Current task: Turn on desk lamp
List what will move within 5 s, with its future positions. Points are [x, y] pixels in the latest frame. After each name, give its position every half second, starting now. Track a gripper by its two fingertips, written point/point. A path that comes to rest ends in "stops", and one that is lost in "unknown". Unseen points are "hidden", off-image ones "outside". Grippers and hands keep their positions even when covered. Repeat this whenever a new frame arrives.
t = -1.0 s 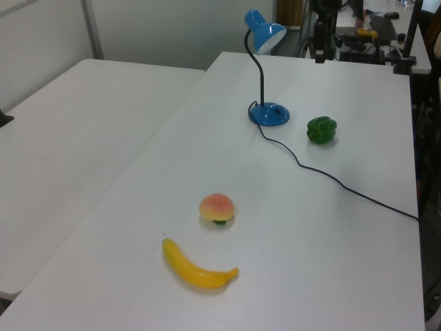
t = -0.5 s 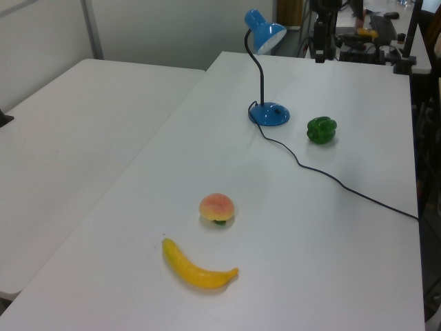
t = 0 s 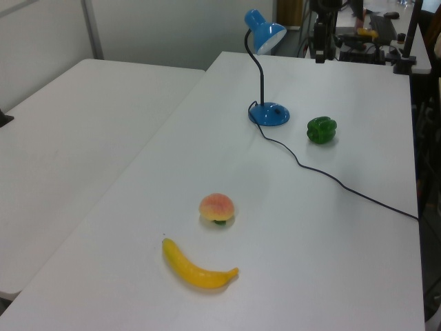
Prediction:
gripper: [327, 49]/[321, 64] [324, 60]/[323, 62] [324, 61]/[324, 61] [320, 69]/[320, 69] [311, 93]/[311, 93] [301, 102]/[300, 102] [293, 111]/[292, 111] [285, 109]/[285, 109] [280, 106]/[280, 107] stops

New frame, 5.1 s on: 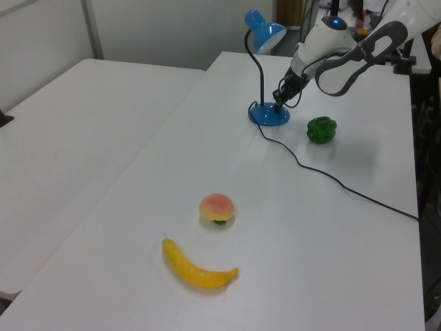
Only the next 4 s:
gripper: [277, 109]/[277, 109] [277, 109]/[277, 109] [276, 109]/[276, 109] [276, 109]/[276, 109] [282, 109]/[281, 109] [286, 115]/[286, 115] [292, 100]/[292, 100] [314, 68]/[312, 71] [319, 55]/[313, 70]

